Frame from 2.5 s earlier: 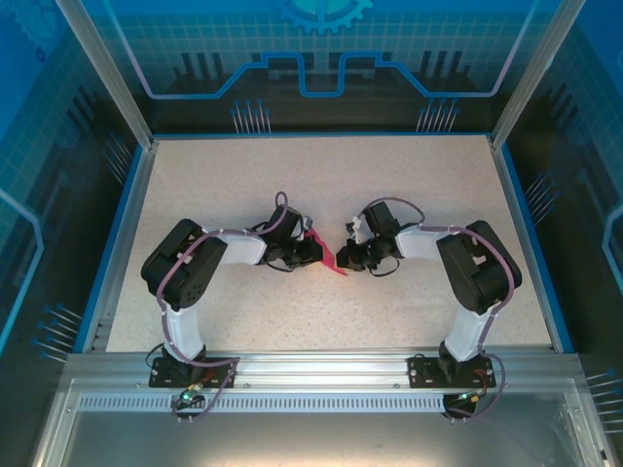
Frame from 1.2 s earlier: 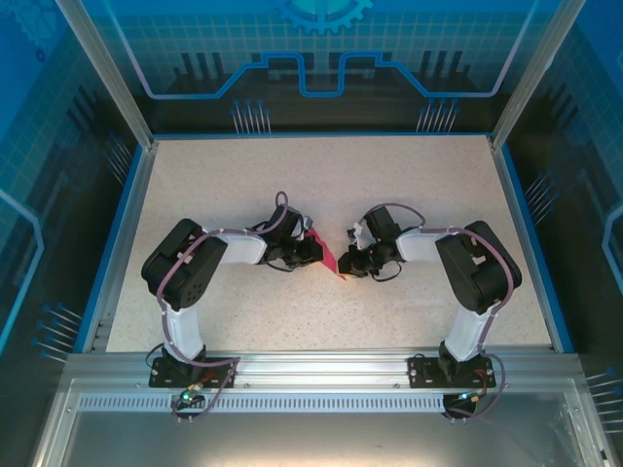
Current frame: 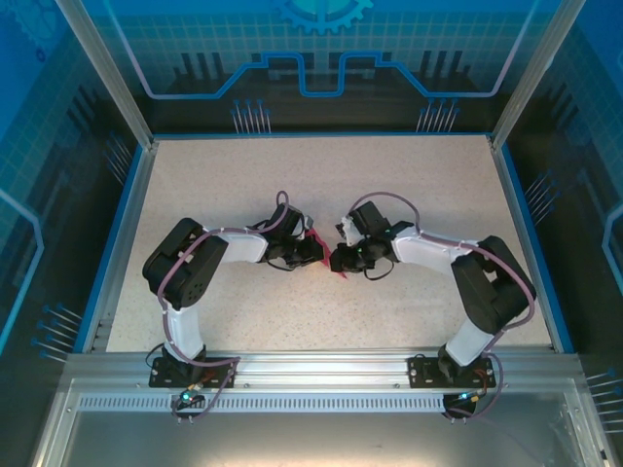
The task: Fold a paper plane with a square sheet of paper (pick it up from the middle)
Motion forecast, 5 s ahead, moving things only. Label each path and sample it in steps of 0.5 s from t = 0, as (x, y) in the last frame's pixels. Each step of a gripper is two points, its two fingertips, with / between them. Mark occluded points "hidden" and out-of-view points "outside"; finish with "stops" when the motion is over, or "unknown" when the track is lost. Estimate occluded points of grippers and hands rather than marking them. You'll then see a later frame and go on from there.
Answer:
robot's left gripper: (321, 259)/(322, 259) (321, 259)/(322, 259) (322, 258)/(323, 258) (322, 258)/(323, 258) (322, 258)/(323, 258) (322, 258)/(323, 258) (322, 258)/(323, 258) (322, 258)/(324, 257) (306, 247)/(309, 246) (288, 237)/(290, 236) (294, 229)/(299, 227)
robot's right gripper: (332, 268)/(334, 268) (333, 273)/(334, 273) (338, 274)/(338, 274) (341, 269)/(341, 269) (345, 276)/(345, 276) (354, 273)/(354, 273) (330, 266)/(331, 266) stops

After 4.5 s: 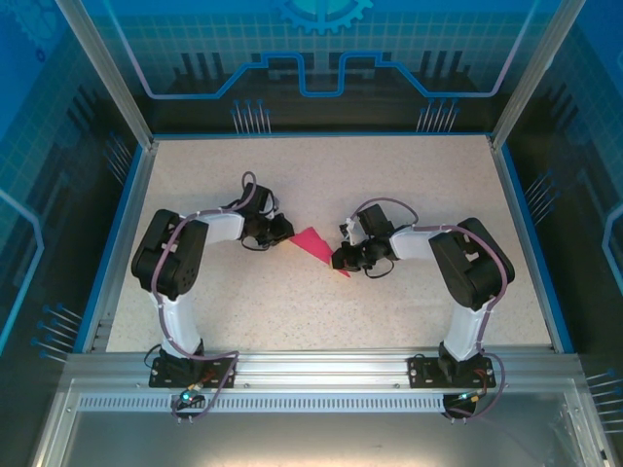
robot's left gripper: (288, 237)/(290, 236) (295, 230)/(300, 228) (315, 252)/(319, 251) (306, 247)/(311, 245) (283, 235)/(289, 233) (258, 232)/(277, 225) (247, 246)/(275, 235) (256, 252)/(280, 239) (291, 262)/(302, 255) (300, 266)/(306, 262) (301, 266)/(304, 265)
robot's right gripper: (333, 268)/(333, 268) (333, 268)/(333, 268) (333, 268)/(333, 268) (333, 268)/(333, 268) (332, 267)/(334, 267) (328, 240)/(343, 241) (320, 250)/(333, 249) (308, 265)/(318, 262) (310, 267)/(318, 265) (312, 268)/(318, 266) (318, 254)/(327, 251)

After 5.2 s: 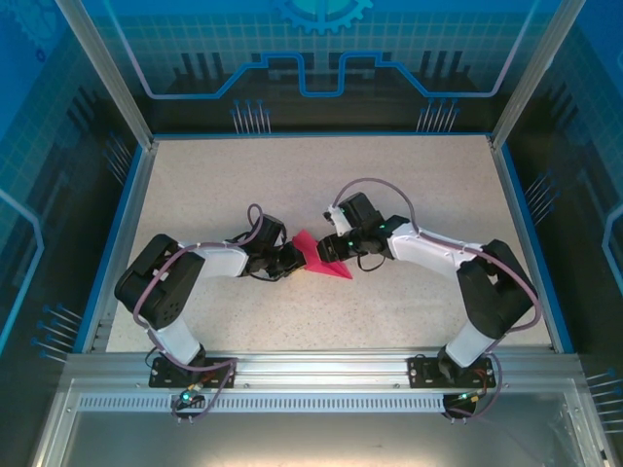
robot's left gripper: (301, 266)/(303, 265) (301, 266)/(303, 265) (295, 265)/(300, 263) (278, 253)/(286, 248) (276, 253)/(287, 246) (285, 257)/(298, 250) (302, 267)/(312, 263) (302, 268)/(307, 266) (303, 259)/(314, 254) (304, 266)/(308, 265) (304, 269)/(305, 269)
robot's right gripper: (321, 253)/(333, 249) (316, 262)/(331, 253) (321, 265)/(324, 263) (328, 254)/(329, 254) (323, 267)/(331, 264) (320, 261)/(340, 255) (339, 264)/(362, 262) (335, 269)/(357, 268) (334, 268)/(356, 266) (338, 268)/(359, 265) (331, 264)/(347, 261)

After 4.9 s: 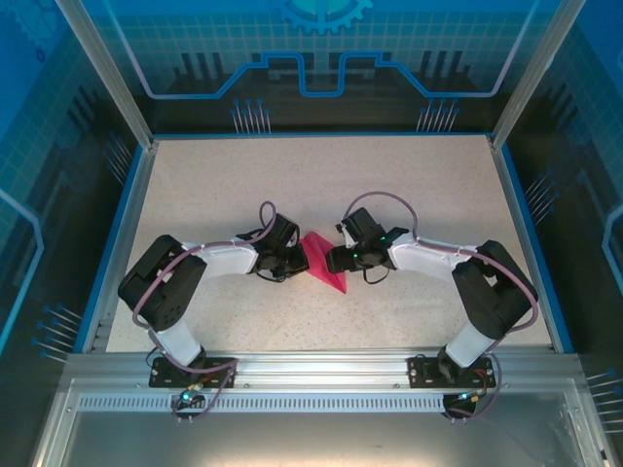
red folded paper plane: (322, 260) (322, 260) (322, 260) (322, 260) (321, 261) (321, 261) (320, 261) (320, 262) (320, 259) (320, 260) (322, 245)
robot's left gripper: (304, 268)/(305, 268) (304, 269)/(305, 269) (304, 269)/(305, 269) (304, 269)/(305, 269) (304, 269)/(305, 269) (304, 269)/(305, 269) (304, 269)/(305, 269) (304, 269)/(305, 269) (304, 269)/(305, 269) (304, 269)/(305, 269) (290, 258)/(303, 252)
robot's right gripper: (331, 264)/(349, 261) (329, 266)/(343, 264) (327, 267)/(338, 265) (330, 267)/(346, 264) (325, 272)/(341, 270) (323, 277)/(337, 274) (325, 280)/(336, 273) (328, 279)/(337, 273) (328, 273)/(334, 269) (325, 269)/(328, 268) (333, 256)/(333, 256)

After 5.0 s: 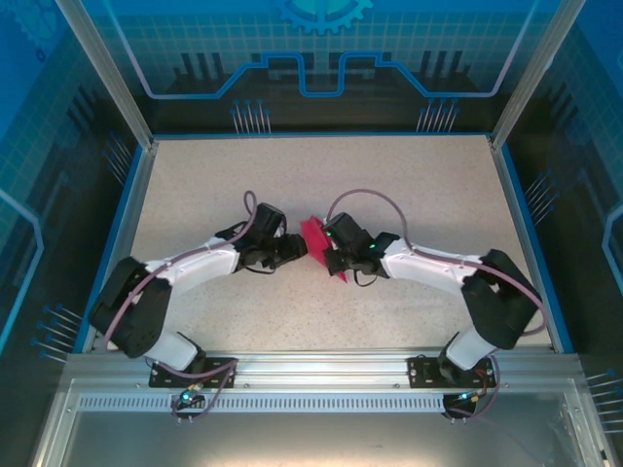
red folded paper plane: (322, 245) (349, 211) stops
robot's left gripper: (289, 257)/(303, 251) (266, 256)/(286, 246) (264, 259)/(285, 249) (264, 260)/(286, 250) (264, 260)/(286, 250) (262, 261)/(284, 252) (241, 242)/(271, 231) (191, 228)/(224, 216) (186, 232)/(219, 226) (200, 223)/(231, 221) (202, 220)/(232, 218)
robot's right gripper: (333, 255)/(333, 255) (356, 221)/(356, 221) (348, 222)/(353, 222) (350, 224)/(354, 224) (350, 224)/(351, 224) (343, 215)/(355, 215) (368, 192)/(398, 196) (429, 227)/(465, 236) (419, 227)/(454, 231) (411, 221)/(445, 220) (409, 215)/(443, 214)

